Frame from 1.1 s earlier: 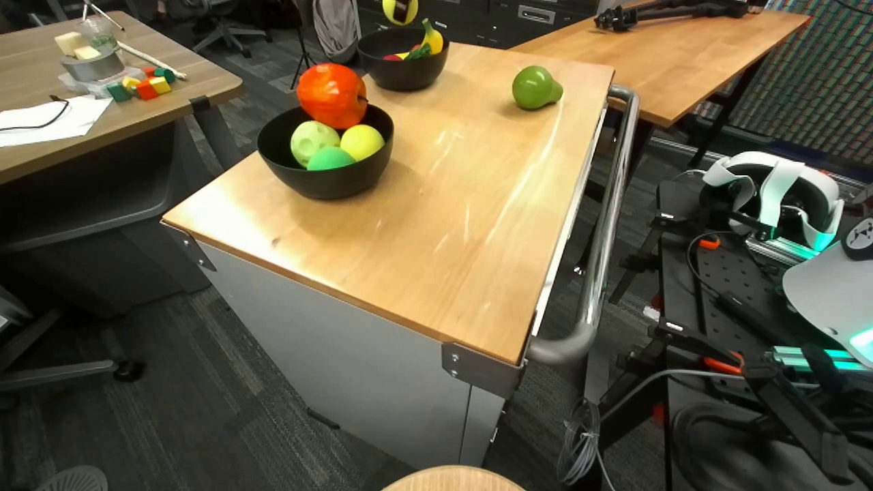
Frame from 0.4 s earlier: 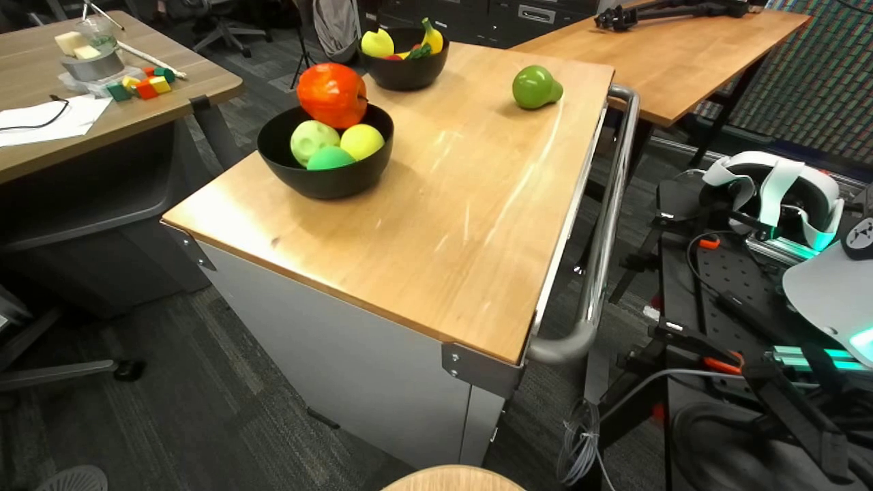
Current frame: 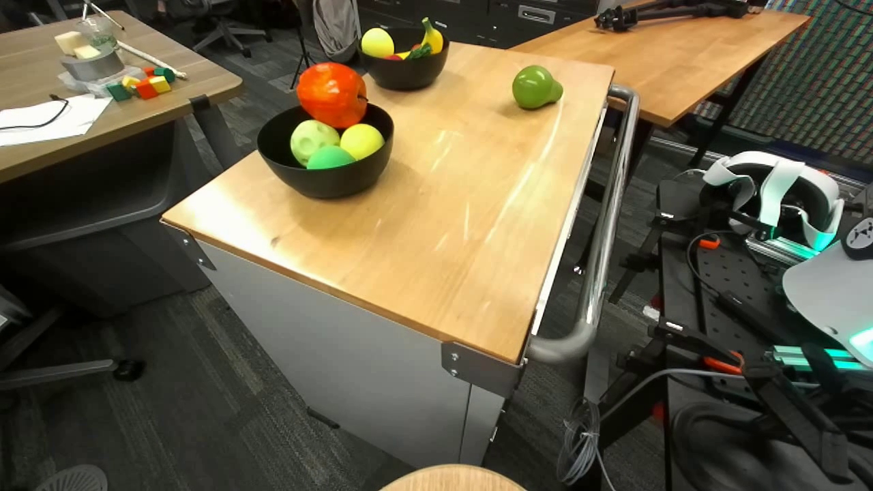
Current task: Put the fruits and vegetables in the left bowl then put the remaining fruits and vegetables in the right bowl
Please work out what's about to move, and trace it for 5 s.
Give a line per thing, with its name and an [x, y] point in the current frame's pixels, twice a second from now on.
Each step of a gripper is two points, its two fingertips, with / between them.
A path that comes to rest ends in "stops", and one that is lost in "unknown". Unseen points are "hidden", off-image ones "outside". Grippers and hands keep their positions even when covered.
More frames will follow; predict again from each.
gripper: outside outside outside [465, 4]/[471, 39] outside [547, 20]/[567, 61] [543, 25]/[556, 65] [540, 46]/[546, 84] [522, 73]/[525, 108] [487, 94]/[488, 109] [426, 10]/[425, 19]

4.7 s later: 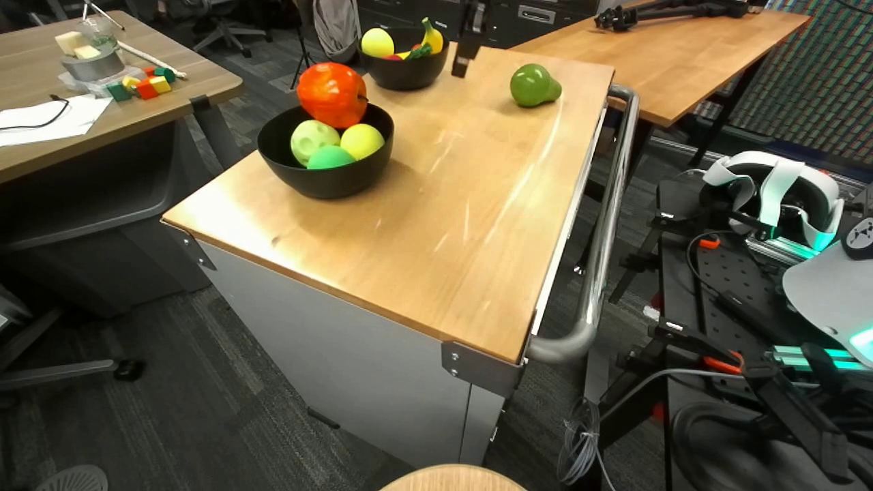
green pear: [533, 86] [533, 86] [535, 87] [533, 86] [533, 86] [536, 89] [529, 89] [492, 7] hidden [400, 27] [399, 29]
gripper: [457, 70]/[457, 77] [428, 7]/[427, 21] [448, 18]/[449, 42] [528, 42]/[540, 67] [545, 46]/[557, 78] [538, 81]/[547, 112] [530, 99]/[535, 117] [497, 30]/[498, 45] outside [415, 33]/[408, 48] [416, 41]/[409, 56]

